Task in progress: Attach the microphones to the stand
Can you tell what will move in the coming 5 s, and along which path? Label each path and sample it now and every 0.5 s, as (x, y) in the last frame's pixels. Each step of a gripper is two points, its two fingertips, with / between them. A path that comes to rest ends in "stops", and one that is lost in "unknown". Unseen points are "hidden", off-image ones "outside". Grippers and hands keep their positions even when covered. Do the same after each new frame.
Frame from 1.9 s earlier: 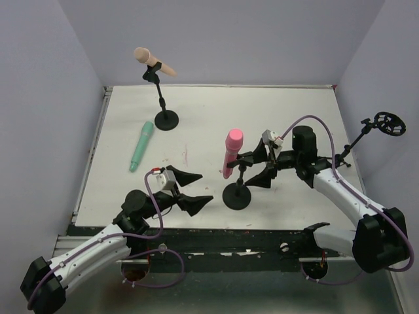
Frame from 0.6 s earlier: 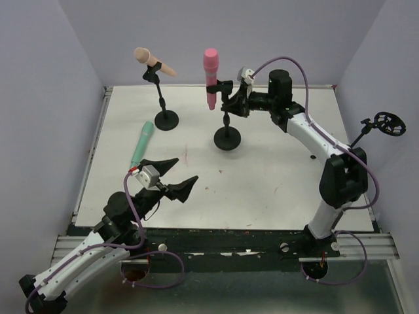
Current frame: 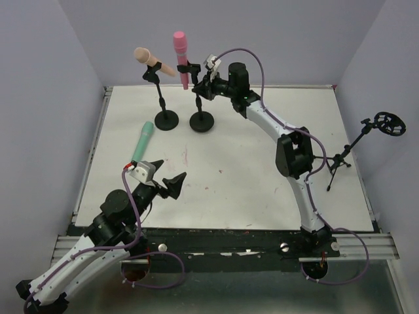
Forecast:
pink microphone: (181, 59) (184, 62) (189, 64) stops
black tripod stand with ring mount: (365, 139) (365, 139) (365, 139) (365, 139) (365, 139) (365, 139) (365, 139) (355, 137) (310, 131) (246, 137) (232, 149)
robot's left gripper: (165, 161)/(185, 172) (163, 162)/(184, 173) (162, 163)/(182, 174) (172, 153)/(192, 168) (176, 157)/(195, 174) (173, 159)/(191, 177) (173, 158)/(191, 175) (173, 159)/(192, 176) (175, 159)/(193, 177) (191, 161)/(206, 179) (216, 156)/(230, 172)
robot's right gripper: (192, 89)/(194, 88) (193, 95)/(195, 92) (200, 111)/(209, 98) (241, 136)/(248, 114) (304, 141)/(328, 128) (333, 149)/(360, 155) (345, 143)/(368, 150) (347, 140)/(350, 140) (310, 126)/(312, 125) (243, 143)/(243, 141) (235, 160)/(236, 156)

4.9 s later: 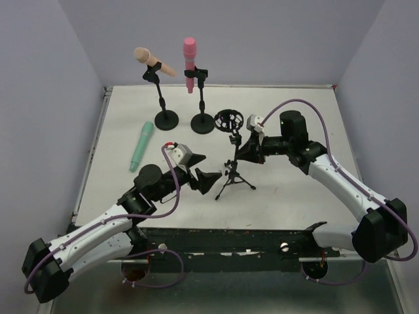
green microphone: (141, 146) (141, 146) (141, 146) (141, 146) hidden hidden hidden (90, 138) hidden hidden hidden
robot's left gripper: (207, 157)/(222, 173) (221, 150)/(237, 166) (220, 149)/(236, 165) (143, 135)/(163, 135) (138, 149)/(156, 148) (132, 156)/(149, 155) (112, 143)/(131, 139) (110, 144)/(130, 140) (96, 145)/(114, 142) (82, 135)/(91, 135) (80, 139)/(90, 139)
robot's right gripper: (235, 156)/(235, 154) (244, 172)/(247, 150) (257, 171)/(262, 149) (259, 169)/(265, 148) (260, 167)/(267, 146) (260, 167)/(268, 147) (260, 166)/(266, 147) (264, 165)/(270, 148) (264, 167)/(269, 149) (263, 172)/(266, 154) (266, 172)/(266, 156)

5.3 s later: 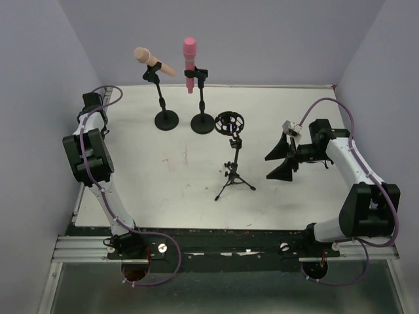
robot's left gripper: (83, 142)/(92, 143) (84, 143)/(94, 144) (87, 146)/(92, 146) (84, 146)/(94, 147) (85, 145)/(91, 146) (89, 146)/(89, 146) (88, 142)/(88, 142) (87, 145)/(103, 139) (102, 159)/(117, 149) (96, 161)/(96, 161) (82, 166)/(82, 166)
robot's right gripper: (267, 176)/(265, 159) (267, 177)/(265, 159) (268, 176)/(265, 158) (268, 176)/(265, 158) (268, 175)/(265, 157) (268, 175)/(265, 157) (268, 175)/(265, 157) (269, 172)/(266, 152) (272, 168)/(275, 147) (269, 164)/(273, 146) (269, 155)/(269, 138)

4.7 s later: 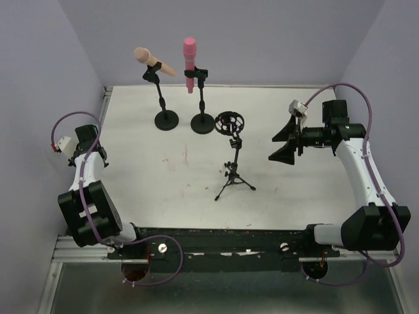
robot's left gripper: (89, 171)/(89, 171) (77, 158)/(77, 158) (80, 141)/(85, 140) (79, 137)/(86, 138) (84, 148)/(92, 149) (80, 149)/(94, 154) (81, 156)/(91, 158) (81, 162)/(89, 164) (82, 163)/(88, 165) (84, 163)/(90, 164) (98, 161)/(105, 161)
robot's right gripper: (269, 157)/(272, 140) (267, 155)/(266, 141) (266, 153)/(268, 141) (265, 155)/(267, 144) (264, 157)/(267, 147) (264, 159)/(266, 149) (264, 156)/(266, 147) (264, 150)/(266, 141) (264, 150)/(266, 141) (264, 147)/(265, 137) (264, 147)/(264, 135)

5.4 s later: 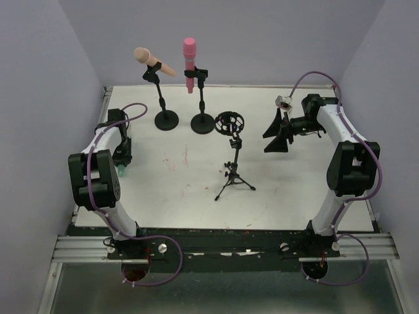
green microphone: (124, 152) (134, 159) (134, 160) (134, 162) (139, 167) (149, 149) (161, 122) (210, 103) (260, 83) (278, 81) (276, 88)
robot's left gripper: (119, 165)/(125, 165) (122, 174)/(142, 174) (125, 158)/(139, 159) (127, 164)/(137, 164) (139, 172)/(144, 171) (153, 159)/(158, 160) (173, 136)/(177, 139) (251, 90)/(256, 94) (278, 93)/(282, 97) (271, 90)/(287, 105) (264, 75)/(274, 89)
robot's right gripper: (264, 150)/(263, 137) (264, 153)/(262, 140) (265, 154)/(263, 141) (266, 149)/(267, 134) (271, 153)/(272, 133) (272, 150)/(277, 132) (277, 140)/(281, 118) (273, 133)/(272, 113) (272, 122)/(271, 110) (271, 121)/(270, 115) (272, 130)/(270, 124)

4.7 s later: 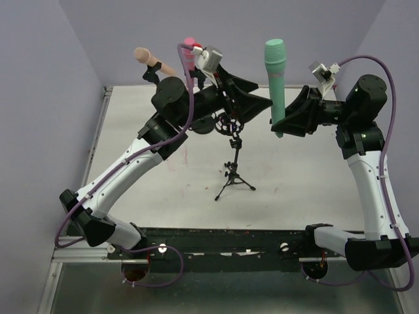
green microphone: (276, 85) (276, 90) (275, 92) (266, 88) (224, 77) (228, 80) (228, 81) (228, 101) (228, 125) stops
robot's left gripper: (259, 85)/(272, 99) (275, 78)/(283, 89) (281, 85)/(289, 92) (273, 84)/(277, 88) (213, 72)/(220, 78) (234, 76)/(241, 80) (231, 71)/(238, 74) (231, 94)/(238, 97) (222, 97)/(239, 105) (178, 119)/(198, 130) (157, 161)/(177, 167)
robot's right gripper: (271, 126)/(270, 120) (272, 132)/(270, 125) (272, 133)/(270, 127) (275, 139)/(269, 121) (269, 147)/(279, 136) (270, 153)/(282, 141) (270, 153)/(282, 140) (270, 153)/(282, 140) (270, 155)/(280, 142) (268, 177)/(268, 158) (258, 176)/(262, 155)

